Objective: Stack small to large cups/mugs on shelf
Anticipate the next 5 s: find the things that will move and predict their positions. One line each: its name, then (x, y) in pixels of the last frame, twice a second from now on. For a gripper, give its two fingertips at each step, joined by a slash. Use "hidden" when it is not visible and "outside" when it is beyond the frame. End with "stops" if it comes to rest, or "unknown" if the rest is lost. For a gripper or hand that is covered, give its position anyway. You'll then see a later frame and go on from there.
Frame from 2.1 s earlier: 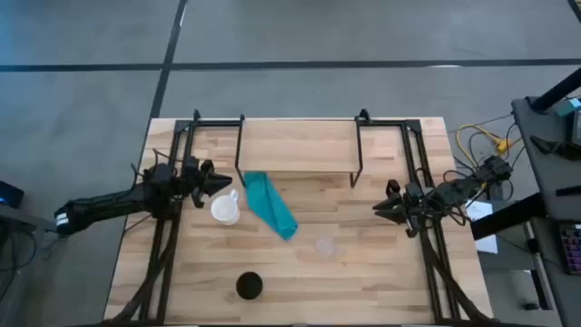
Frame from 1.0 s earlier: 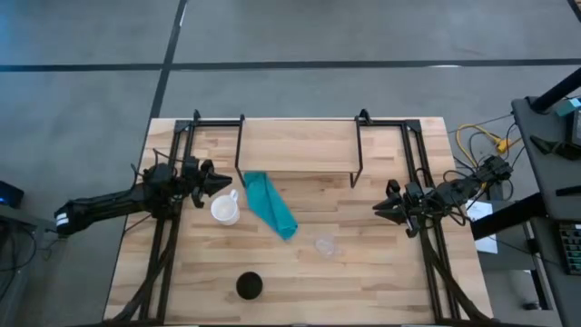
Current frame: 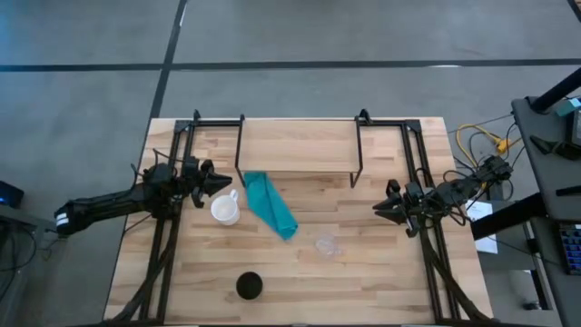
robot's left gripper: (234, 181)/(234, 182) (234, 181)/(234, 182) (234, 178)/(234, 180) (231, 167)/(231, 169) (232, 160)/(232, 162) (237, 144)/(237, 148) (246, 145)/(246, 148) (246, 143)/(246, 146) (246, 143)/(246, 146) (248, 143)/(248, 146) (250, 140)/(250, 143)
robot's right gripper: (374, 212)/(372, 208) (373, 208)/(372, 204) (381, 201)/(379, 197) (385, 186)/(384, 181) (369, 177)/(369, 171) (354, 190)/(354, 185) (345, 196)/(347, 190) (335, 228)/(338, 219) (332, 233)/(334, 226) (333, 240)/(336, 233) (332, 241)/(335, 234)

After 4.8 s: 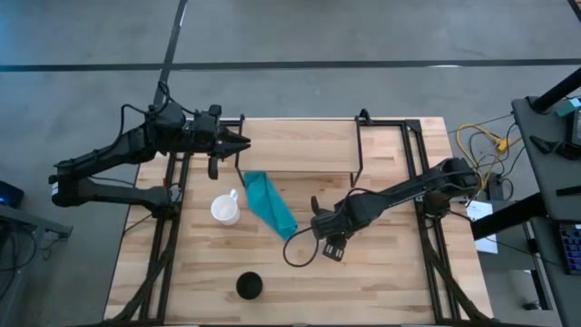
clear glass mug: (326, 245) (326, 245) (324, 238) (323, 234) hidden hidden (333, 135) (333, 137) (331, 141) (332, 145) (336, 148)
robot's right gripper: (333, 241)/(335, 234) (332, 239)/(334, 232) (330, 231)/(331, 231) (324, 227)/(324, 227) (327, 182)/(327, 182) (331, 146)/(331, 146) (336, 130)/(336, 130) (338, 126)/(338, 126) (334, 130)/(334, 130) (336, 131)/(336, 131) (342, 136)/(342, 136)

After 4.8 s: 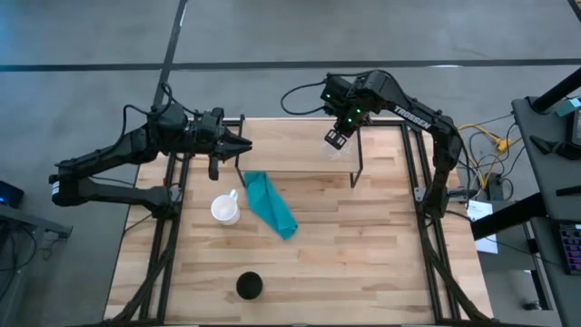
robot's left gripper: (252, 143)/(252, 146) (252, 143)/(252, 146) (252, 143)/(252, 146) (252, 142)/(252, 145) (256, 143)/(256, 146) (262, 144)/(262, 146) (250, 141)/(250, 144) (245, 150)/(245, 153) (250, 160)/(249, 163) (257, 177)/(256, 179) (262, 194)/(261, 197)
robot's right gripper: (340, 133)/(340, 133) (342, 136)/(342, 136) (342, 137)/(342, 137) (342, 137)/(343, 135) (342, 136)/(344, 132) (336, 132)/(338, 129) (325, 138)/(326, 134) (319, 168)/(321, 163) (310, 189)/(311, 183) (305, 205)/(306, 199) (303, 224)/(304, 216)

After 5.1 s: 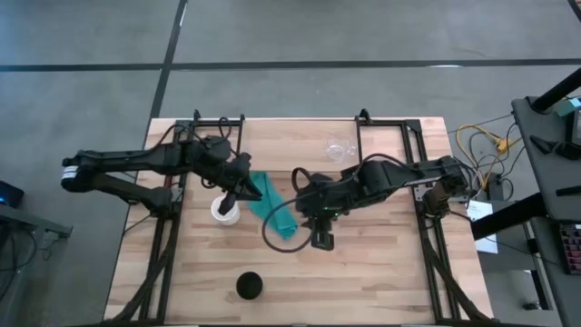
white mug: (226, 209) (226, 209) (226, 209) (226, 209) (226, 209) (226, 209) hidden hidden hidden (260, 201) (274, 173)
robot's left gripper: (262, 196)/(262, 198) (264, 200)/(263, 203) (258, 214)/(257, 216) (233, 218)/(233, 220) (226, 207)/(227, 209) (230, 215)/(231, 217) (235, 217)/(236, 219) (235, 218)/(236, 220) (239, 220)/(239, 220) (256, 206)/(256, 206) (270, 173)/(270, 173)
robot's right gripper: (301, 225)/(302, 217) (295, 230)/(295, 222) (291, 243)/(291, 235) (290, 241)/(290, 233) (289, 234)/(290, 226) (291, 234)/(291, 226) (291, 234)/(291, 226) (291, 234)/(291, 226) (291, 234)/(291, 226) (295, 233)/(296, 225) (295, 233)/(296, 225)

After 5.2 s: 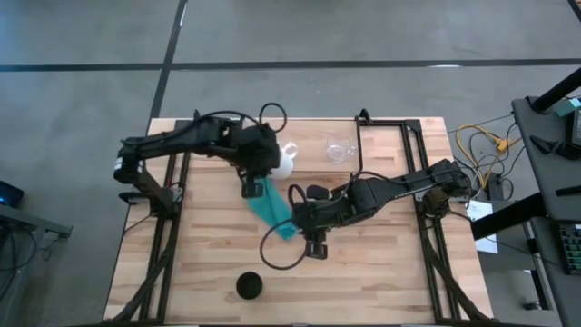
white mug: (280, 162) (288, 148) (291, 147) (295, 144) (296, 143) (296, 144) stops
robot's left gripper: (271, 172)/(271, 172) (276, 157)/(276, 157) (282, 156)/(282, 156) (283, 153)/(283, 153) (284, 152)/(284, 152) (284, 153)/(284, 153) (286, 152)/(286, 152) (291, 148)/(290, 151) (289, 152)/(288, 155) (283, 149)/(282, 152) (242, 137)/(241, 141)
robot's right gripper: (299, 232)/(300, 225) (309, 231)/(310, 223) (309, 213)/(311, 206) (310, 197)/(313, 192) (310, 195)/(313, 190) (310, 195)/(313, 190) (310, 195)/(313, 190) (310, 195)/(312, 190) (310, 196)/(312, 190) (309, 204)/(311, 199) (293, 231)/(292, 224)

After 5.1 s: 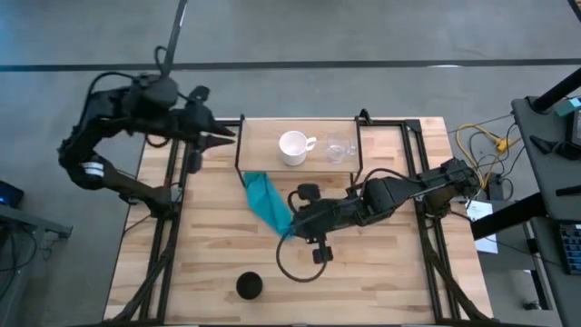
black cup: (250, 285) (250, 285) (250, 285) (250, 285) (250, 285) (250, 285) (250, 285) (250, 285) (252, 283) (255, 274) (256, 250)
robot's left gripper: (235, 135)/(235, 140) (232, 136)/(232, 140) (226, 140)/(226, 144) (216, 141)/(215, 145) (220, 142)/(220, 147) (223, 143)/(223, 147) (224, 143)/(224, 147) (224, 143)/(223, 147) (225, 143)/(224, 147) (225, 143)/(225, 147) (224, 160)/(223, 164)
robot's right gripper: (290, 235)/(289, 228) (269, 254)/(267, 243) (255, 287)/(249, 275) (258, 304)/(252, 293) (260, 304)/(254, 294) (263, 299)/(256, 289) (260, 295)/(253, 286) (260, 295)/(254, 289) (260, 298)/(255, 291) (256, 288)/(256, 288) (260, 265)/(260, 265)

